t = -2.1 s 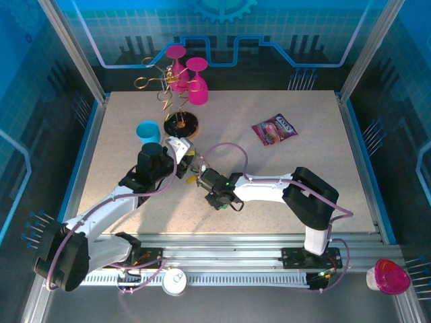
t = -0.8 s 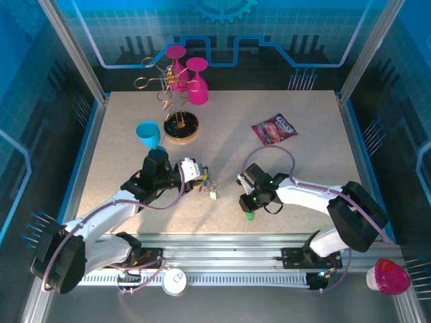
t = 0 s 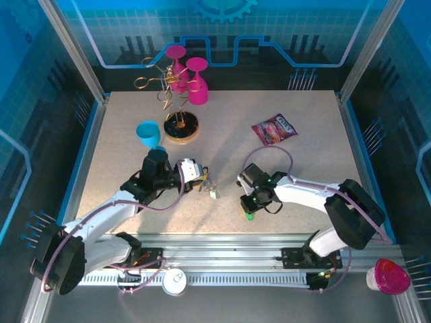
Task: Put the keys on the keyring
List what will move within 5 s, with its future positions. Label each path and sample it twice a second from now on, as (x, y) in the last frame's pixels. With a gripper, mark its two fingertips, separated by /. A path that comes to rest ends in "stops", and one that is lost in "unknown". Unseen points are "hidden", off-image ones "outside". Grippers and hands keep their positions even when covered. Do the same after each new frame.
large metal keyring with keys: (210, 185) (210, 185) (211, 187) (213, 192) (215, 195) stops
green-headed key: (249, 215) (249, 215) (245, 209) (236, 197) (226, 192) (220, 193) (219, 192) stops
robot's left gripper: (206, 175)/(206, 175) (206, 175)/(206, 175) (206, 176)/(206, 176) (212, 185)/(212, 185) (215, 191)/(215, 191) (215, 190)/(215, 190) (215, 191)/(215, 191) (214, 189)/(214, 189) (214, 184)/(214, 184) stops
robot's right gripper: (246, 208)/(249, 206) (246, 207)/(247, 206) (244, 206)/(244, 206) (235, 191)/(236, 190) (226, 187)/(226, 187) (221, 189)/(221, 188) (219, 189)/(219, 188) (220, 185)/(220, 185) (220, 181)/(220, 181) (219, 181)/(221, 178) (227, 185)/(231, 178)

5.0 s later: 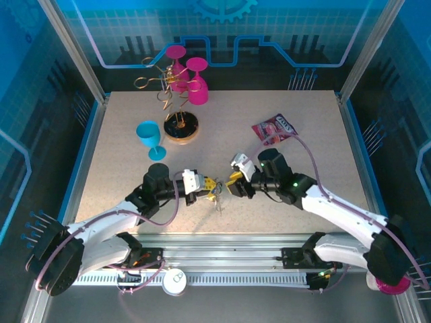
robot's left gripper: (216, 185)/(216, 185) (216, 191)/(216, 191) (216, 194)/(216, 194) (216, 194)/(216, 194) (217, 193)/(217, 193) (217, 192)/(217, 192) (214, 191)/(214, 191) stops
robot's right gripper: (227, 185)/(231, 179) (227, 197)/(227, 189) (223, 196)/(223, 190) (222, 194)/(222, 193) (221, 196)/(221, 190) (220, 193)/(220, 192) (218, 192)/(218, 191) (220, 196)/(220, 189) (218, 191)/(218, 190) (216, 190)/(216, 190) (220, 192)/(220, 186)

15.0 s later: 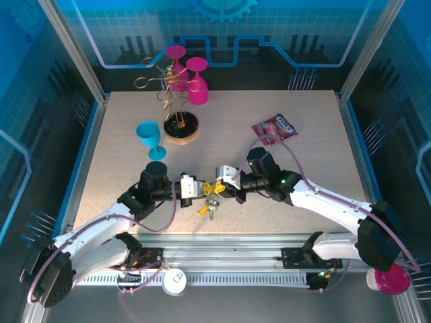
robot's right gripper: (215, 190)/(215, 190) (214, 188)/(214, 188) (217, 194)/(217, 186) (213, 187)/(213, 186) (212, 188)/(212, 187) (214, 190)/(214, 182) (216, 191)/(216, 184) (215, 188)/(215, 187) (215, 191)/(215, 183) (218, 200)/(219, 189) (214, 197)/(216, 187)

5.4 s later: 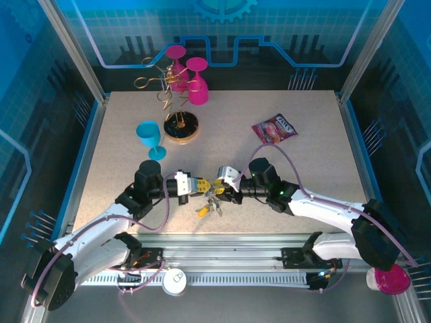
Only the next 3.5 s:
large metal keyring with keys: (213, 198) (214, 197) (215, 194) (217, 189) (183, 192) (186, 194) (196, 194) (206, 193)
green-headed key: (215, 192) (215, 191) (215, 190) hidden hidden hidden hidden (232, 175)
robot's left gripper: (210, 186)/(210, 186) (210, 186)/(210, 186) (209, 186)/(209, 186) (206, 177)/(209, 194) (139, 149)/(166, 157) (133, 155)/(160, 152) (134, 163)/(161, 162) (126, 162)/(152, 160)
robot's right gripper: (213, 191)/(214, 184) (212, 187)/(212, 186) (217, 183)/(217, 182) (219, 175)/(219, 174) (184, 176)/(185, 175) (201, 176)/(201, 176) (238, 182)/(238, 178) (275, 158)/(288, 148)

